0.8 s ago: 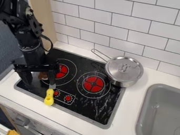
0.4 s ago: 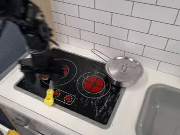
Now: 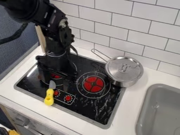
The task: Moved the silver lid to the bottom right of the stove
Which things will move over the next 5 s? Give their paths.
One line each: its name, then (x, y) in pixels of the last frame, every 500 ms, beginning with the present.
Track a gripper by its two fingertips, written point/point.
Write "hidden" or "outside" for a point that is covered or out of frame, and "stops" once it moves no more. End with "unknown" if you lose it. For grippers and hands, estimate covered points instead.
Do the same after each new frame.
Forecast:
silver lid: (124, 69) (124, 69) (124, 69) (124, 69) (124, 69) (121, 70) (115, 71) (109, 73) (100, 87) (92, 106) (94, 112)
black robot gripper: (46, 83)/(66, 90) (74, 73)/(92, 84) (99, 65)/(115, 78) (113, 66)/(126, 76) (119, 68)/(127, 74) (117, 69)/(121, 72) (112, 71)/(116, 74) (106, 72)/(110, 75) (95, 86)/(100, 89) (87, 106)/(92, 109) (90, 113)/(95, 116)

